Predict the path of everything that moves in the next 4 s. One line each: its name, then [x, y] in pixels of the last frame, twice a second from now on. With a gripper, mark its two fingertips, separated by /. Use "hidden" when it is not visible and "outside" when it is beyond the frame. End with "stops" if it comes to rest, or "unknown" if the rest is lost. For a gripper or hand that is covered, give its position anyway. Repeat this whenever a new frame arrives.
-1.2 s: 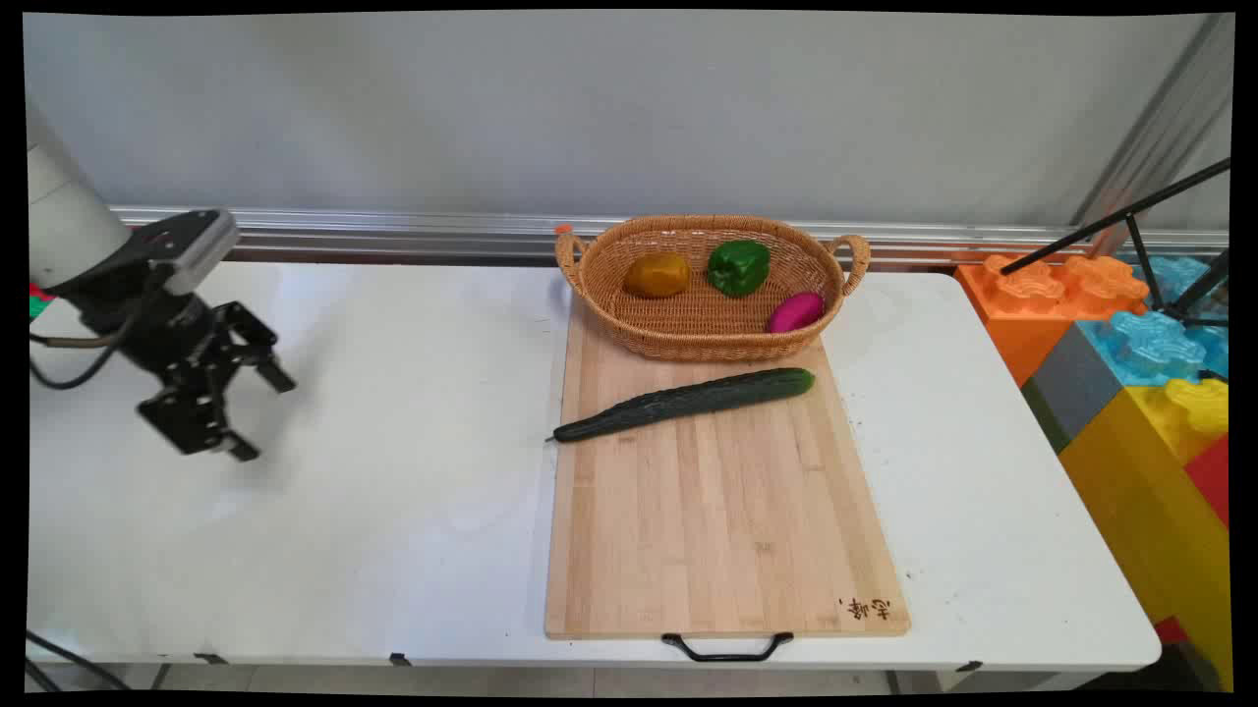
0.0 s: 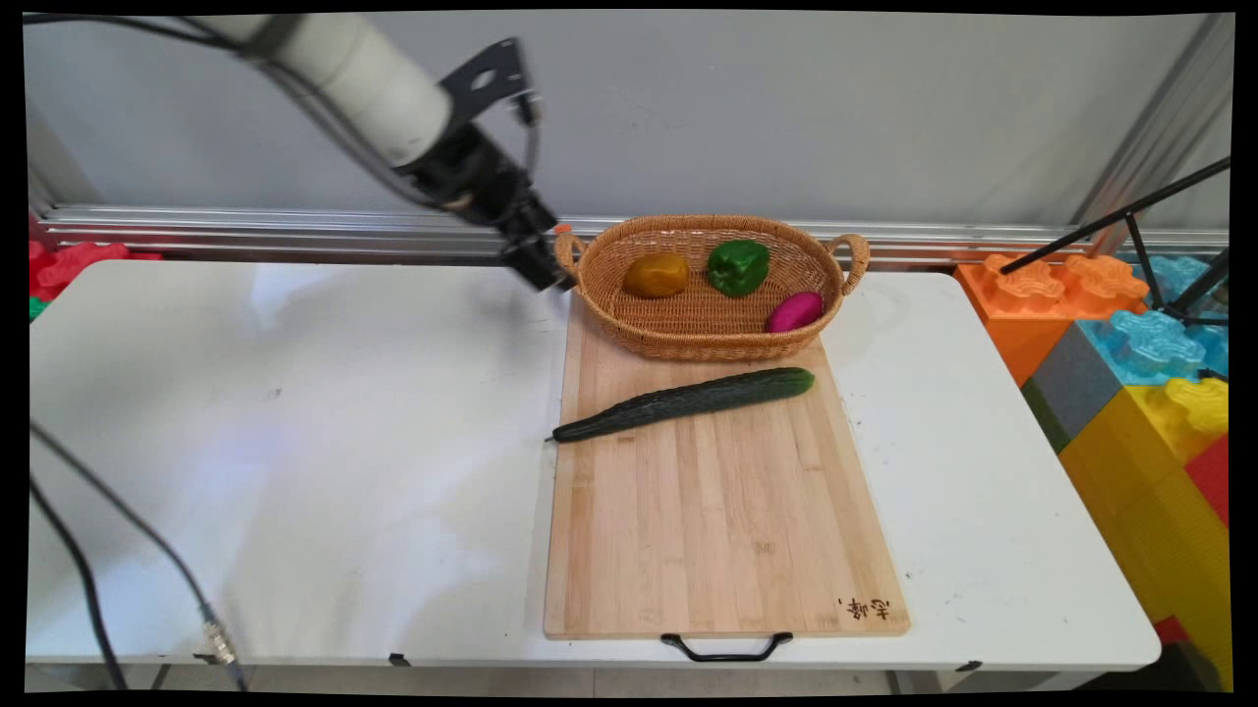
yellow potato: [657, 275] [657, 275] [657, 275] [659, 272] [662, 267] [675, 239] [700, 298] [725, 362] [751, 426]
black robot gripper: [568, 287]/[566, 236] [625, 270]/[617, 242] [654, 283]/[648, 252] [666, 287]/[659, 257] [672, 281]/[662, 255] [693, 250]/[675, 229] [720, 311]/[702, 285] [747, 379]/[731, 347] [774, 448]/[759, 409]

